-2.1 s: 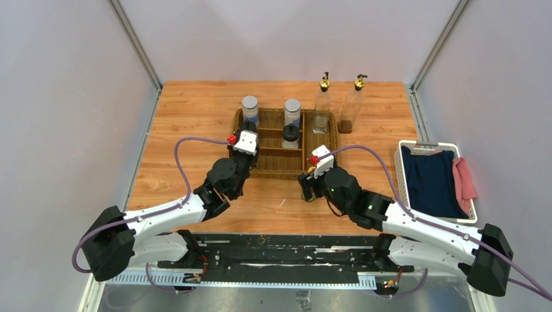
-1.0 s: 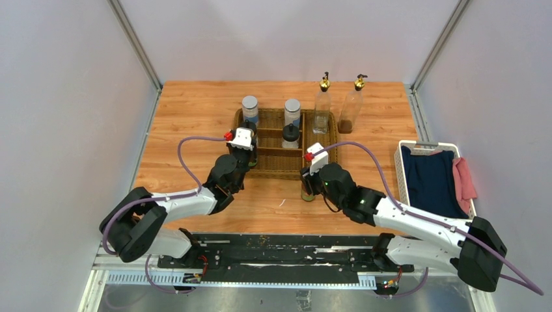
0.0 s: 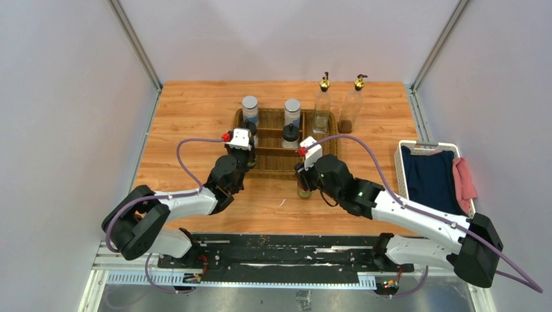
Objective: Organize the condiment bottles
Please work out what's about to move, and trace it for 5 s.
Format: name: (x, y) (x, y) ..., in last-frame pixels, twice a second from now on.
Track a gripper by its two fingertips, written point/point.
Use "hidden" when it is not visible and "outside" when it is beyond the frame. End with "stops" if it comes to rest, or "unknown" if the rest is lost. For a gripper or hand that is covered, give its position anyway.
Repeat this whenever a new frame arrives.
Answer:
yellow-capped sauce bottle: (305, 181) (298, 174) (295, 164) (292, 155) (289, 150) stops
robot's left gripper: (244, 133)/(253, 135) (238, 131)/(255, 133) (235, 131)/(256, 133) (231, 128)/(254, 129) (228, 123)/(252, 124) (227, 122)/(252, 123) (227, 121)/(251, 122) (226, 120)/(251, 120) (226, 121)/(250, 121) (225, 121)/(250, 120) (226, 116)/(252, 115)
robot's right gripper: (297, 172)/(305, 166) (290, 165)/(298, 159) (285, 154)/(292, 147) (282, 146)/(290, 140) (280, 139)/(288, 133) (279, 137)/(287, 131) (281, 138)/(288, 133) (282, 142)/(289, 137) (282, 143)/(289, 138) (277, 140)/(289, 132) (277, 114)/(291, 104)

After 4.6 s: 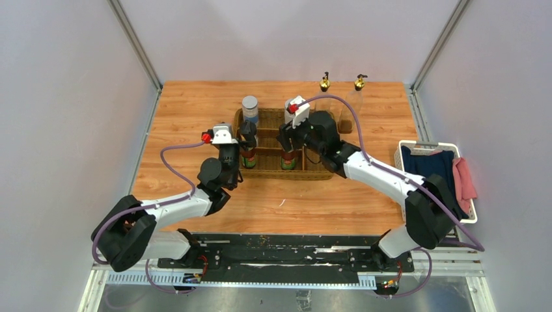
glass bottle with brown liquid: (350, 109) (350, 109) (350, 109) (350, 109) (351, 108) (353, 107) (356, 99) (356, 99) (340, 121) (329, 132) (324, 133)
robot's left gripper: (225, 121)/(250, 120) (228, 113)/(254, 112) (231, 105)/(259, 105) (234, 106)/(262, 106) (235, 105)/(263, 105) (235, 105)/(263, 105) (235, 105)/(263, 105) (233, 105)/(261, 104) (230, 107)/(258, 106) stops
robot's right gripper: (276, 136)/(288, 127) (288, 95)/(306, 85) (334, 81)/(357, 77) (349, 83)/(373, 81) (353, 86)/(375, 86) (358, 80)/(367, 80) (359, 78)/(368, 78) (363, 71)/(373, 71) (336, 94)/(347, 92) (325, 109)/(335, 106) (322, 108)/(331, 106)

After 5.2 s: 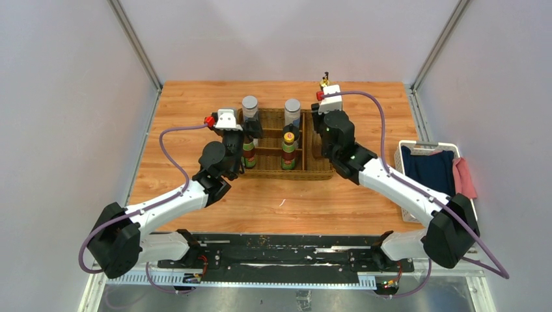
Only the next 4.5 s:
robot's left gripper: (230, 110)/(258, 111) (230, 111)/(258, 111) (230, 111)/(258, 112) (230, 111)/(258, 112) (231, 111)/(258, 112) (231, 112)/(259, 112) (231, 112)/(259, 112) (231, 110)/(259, 111) (224, 79)/(256, 82) (205, 74)/(234, 73)
robot's right gripper: (320, 109)/(329, 107) (318, 112)/(327, 111) (318, 112)/(328, 111) (319, 112)/(329, 111) (320, 112)/(330, 111) (319, 112)/(334, 110) (317, 112)/(336, 110) (319, 96)/(345, 95) (337, 87)/(370, 83) (358, 90)/(392, 91)

